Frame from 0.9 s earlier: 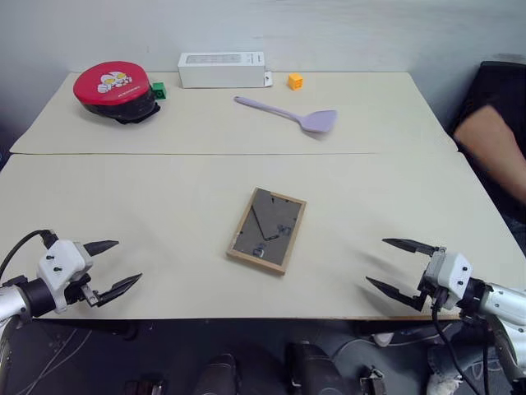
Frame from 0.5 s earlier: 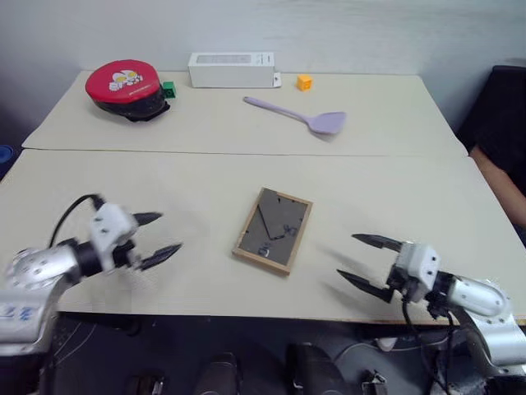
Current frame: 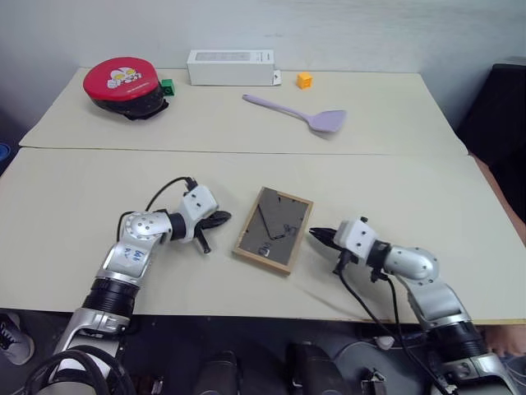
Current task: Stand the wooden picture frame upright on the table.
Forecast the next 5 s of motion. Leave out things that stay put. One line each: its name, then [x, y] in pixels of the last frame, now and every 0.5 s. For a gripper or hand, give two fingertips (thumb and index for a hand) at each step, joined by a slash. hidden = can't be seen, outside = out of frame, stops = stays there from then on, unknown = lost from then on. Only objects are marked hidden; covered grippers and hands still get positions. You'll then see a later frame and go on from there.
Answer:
wooden picture frame: [273, 230] [275, 228] [274, 228] [276, 228] [275, 227] [275, 226] [269, 217] [261, 207] [260, 204] [258, 207] [253, 229]
left gripper: [231, 214]/[231, 216] [244, 228]/[244, 231] [188, 234]/[196, 241] [235, 238]/[240, 239] [251, 245]/[260, 234] [260, 244]/[265, 237] [261, 243]/[265, 239] [252, 235]/[255, 236] [249, 234]/[252, 237] [245, 239]/[248, 240] [235, 256]/[240, 253]
right gripper: [310, 229]/[309, 231] [302, 214]/[301, 216] [318, 234]/[318, 235] [313, 239]/[313, 241] [302, 238]/[302, 240] [302, 238]/[302, 240] [316, 239]/[315, 246] [279, 205]/[275, 233] [262, 197]/[258, 240] [293, 189]/[287, 236] [307, 192]/[304, 230]

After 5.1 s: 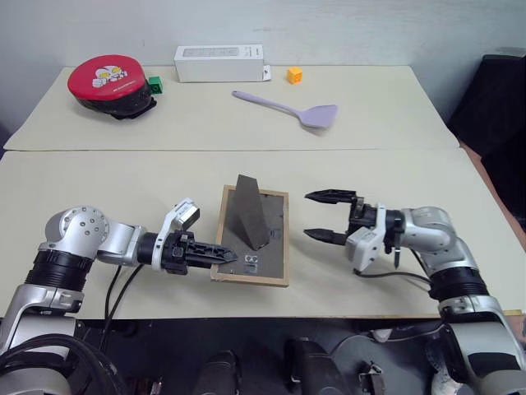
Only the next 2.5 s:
wooden picture frame: [252, 235] [259, 235] [264, 237] [268, 217] [271, 196] [274, 184]
left gripper: [233, 261]/[238, 257] [237, 259]/[243, 253] [239, 249]/[249, 235] [223, 235]/[235, 240] [208, 221]/[221, 245] [196, 211]/[211, 246]
right gripper: [304, 196]/[303, 231] [275, 200]/[281, 224] [276, 202]/[280, 215] [276, 206]/[277, 217] [277, 209]/[273, 219] [277, 211]/[271, 220]
human hand: outside [496, 337]/[508, 346] outside outside outside [483, 344]/[496, 349]

